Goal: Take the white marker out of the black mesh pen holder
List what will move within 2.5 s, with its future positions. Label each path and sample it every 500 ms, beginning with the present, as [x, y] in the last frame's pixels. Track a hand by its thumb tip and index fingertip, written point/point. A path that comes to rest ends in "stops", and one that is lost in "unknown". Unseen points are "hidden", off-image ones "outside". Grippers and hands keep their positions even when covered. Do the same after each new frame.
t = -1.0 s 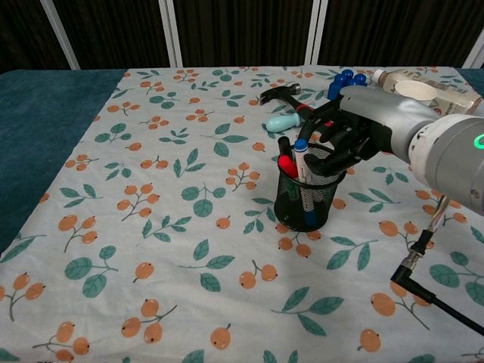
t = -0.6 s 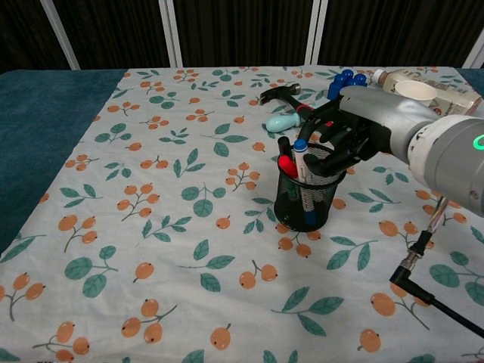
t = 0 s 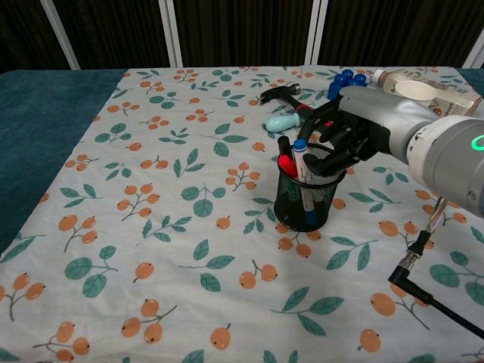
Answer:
white marker with blue cap: [306, 183] [304, 180] [338, 71] [421, 120] [376, 175] [361, 186]
black five-fingered robot hand: [306, 158]/[301, 141] [305, 154]/[299, 138] [345, 28]/[343, 8] [427, 85]/[421, 65] [423, 129]/[421, 62] outside

